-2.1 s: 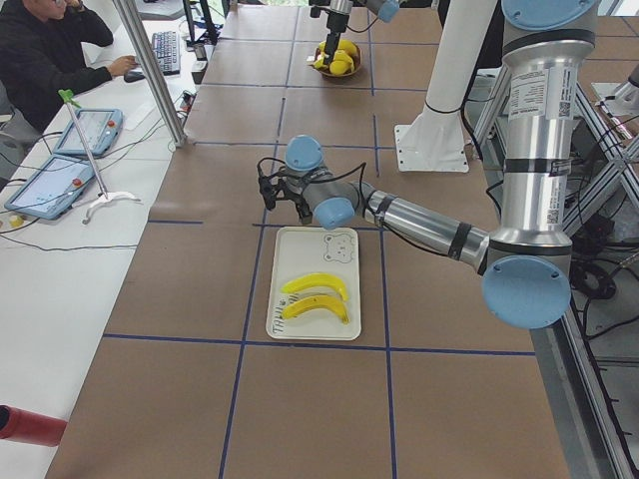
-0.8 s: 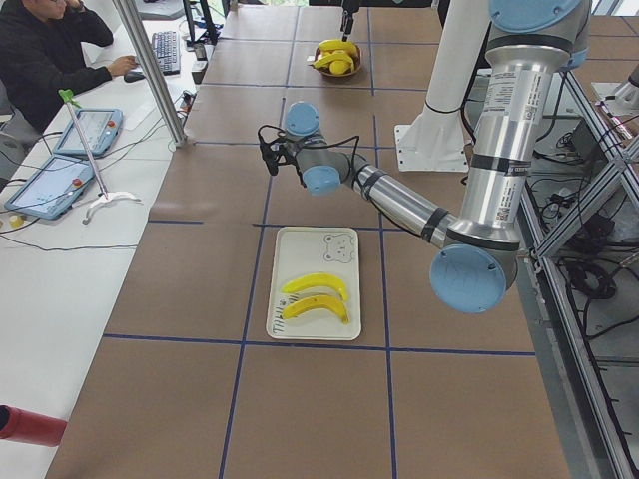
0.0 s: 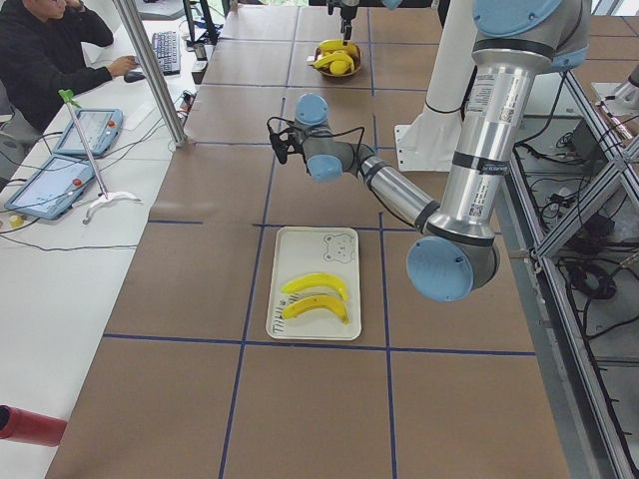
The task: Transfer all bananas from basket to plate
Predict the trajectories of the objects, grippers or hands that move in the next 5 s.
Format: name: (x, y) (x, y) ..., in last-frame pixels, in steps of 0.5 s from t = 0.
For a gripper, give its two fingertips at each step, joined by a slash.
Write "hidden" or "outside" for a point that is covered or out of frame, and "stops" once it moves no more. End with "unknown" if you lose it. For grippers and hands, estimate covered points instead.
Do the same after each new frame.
yellow banana: (337, 47) (337, 47) (335, 39) (333, 30) (330, 21) (331, 41) (332, 69) (335, 90) (343, 93) (348, 96) (346, 98)
robot's left gripper: (309, 171)/(298, 147) (308, 170)/(298, 146) (309, 171)/(299, 147) (309, 171)/(299, 147) (309, 170)/(299, 146) (308, 165)/(298, 141) (308, 149)/(298, 125) (307, 129)/(298, 104) (319, 108)/(310, 83) (332, 106)/(324, 81) (335, 103)/(329, 83)
robot's right gripper: (343, 45)/(341, 34) (344, 49)/(342, 38) (343, 51)/(341, 41) (343, 45)/(343, 40) (337, 23)/(336, 20) (322, 23)/(320, 23) (314, 57)/(314, 57) (335, 90)/(334, 92) (345, 95)/(344, 98) stops

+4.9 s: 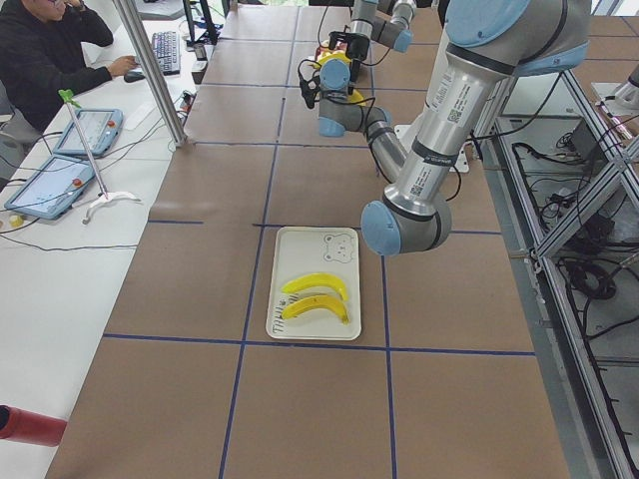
yellow banana: (348, 96) (338, 106) (328, 117) (318, 127) (320, 184) (320, 235) (316, 254) (316, 257) (315, 260) stops
robot's left gripper: (335, 104)/(328, 82) (333, 100)/(330, 90) (331, 100)/(329, 90) (310, 130)/(307, 120) (306, 201)/(303, 192) (310, 243)/(306, 235) (304, 262)/(301, 254) (306, 276)/(300, 255) (306, 245)/(301, 221) (303, 220)/(297, 196) (301, 214)/(295, 190)
robot's right gripper: (347, 94)/(346, 97) (348, 93)/(347, 96) (351, 84)/(348, 91) (350, 78)/(346, 84) (340, 74)/(338, 78) (337, 75)/(336, 78) (337, 74)/(336, 77) (337, 74)/(336, 77) (331, 73)/(332, 74) (336, 60)/(334, 56) (336, 50)/(334, 47)

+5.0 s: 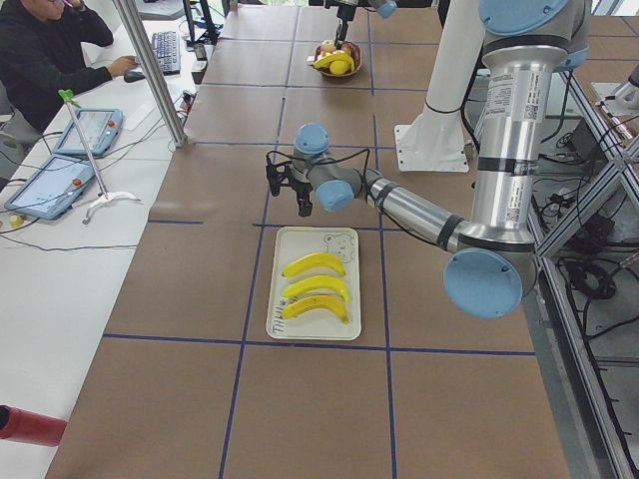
yellow banana: (333, 60) (333, 60) (333, 60) (333, 60) (333, 60) (333, 54) (331, 44) (325, 38) (310, 51) (312, 82) (316, 99)
robot's left gripper: (301, 214)/(295, 190) (300, 211)/(294, 186) (300, 209)/(293, 184) (300, 209)/(293, 185) (300, 209)/(293, 185) (300, 209)/(293, 185) (300, 210)/(293, 185) (300, 208)/(294, 184) (297, 193)/(291, 168) (297, 161)/(291, 135) (313, 129)/(306, 103)
robot's right gripper: (337, 50)/(335, 47) (337, 51)/(337, 47) (337, 54)/(337, 50) (339, 56)/(339, 53) (341, 58)/(340, 55) (341, 59)/(340, 57) (341, 53)/(341, 52) (332, 28)/(332, 29) (313, 50)/(314, 51) (315, 86)/(316, 87) (327, 101)/(327, 101)

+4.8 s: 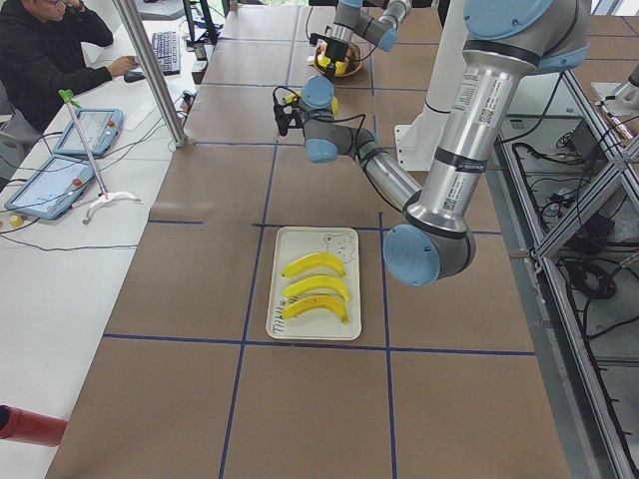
yellow banana: (313, 99) (319, 100) (324, 101) (327, 101) (329, 101) (323, 112) (315, 132) (302, 199) (303, 214) (304, 228) (305, 242)
robot's left gripper: (306, 143)/(300, 117) (314, 122)/(308, 96) (316, 120)/(310, 95) (322, 113)/(316, 88) (320, 107)/(318, 97) (319, 106)/(317, 98) (306, 137)/(304, 129) (295, 202)/(293, 193) (301, 234)/(298, 226) (301, 238)/(296, 222) (290, 233)/(285, 208)
robot's right gripper: (321, 96)/(321, 96) (330, 102)/(330, 102) (334, 101)/(334, 101) (336, 103)/(335, 103) (337, 101)/(336, 101) (339, 96)/(337, 96) (338, 86)/(336, 88) (331, 84)/(330, 84) (326, 81)/(326, 81) (306, 56)/(307, 54) (292, 24)/(290, 15)

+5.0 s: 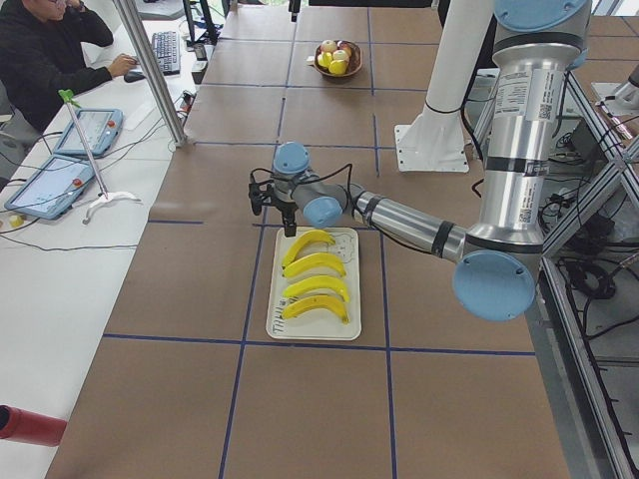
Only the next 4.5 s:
robot's left gripper: (287, 235)/(283, 209) (256, 272)/(260, 243) (259, 329)/(266, 294) (273, 355)/(279, 318) stops
robot's right gripper: (292, 21)/(290, 12) outside outside outside outside outside stops

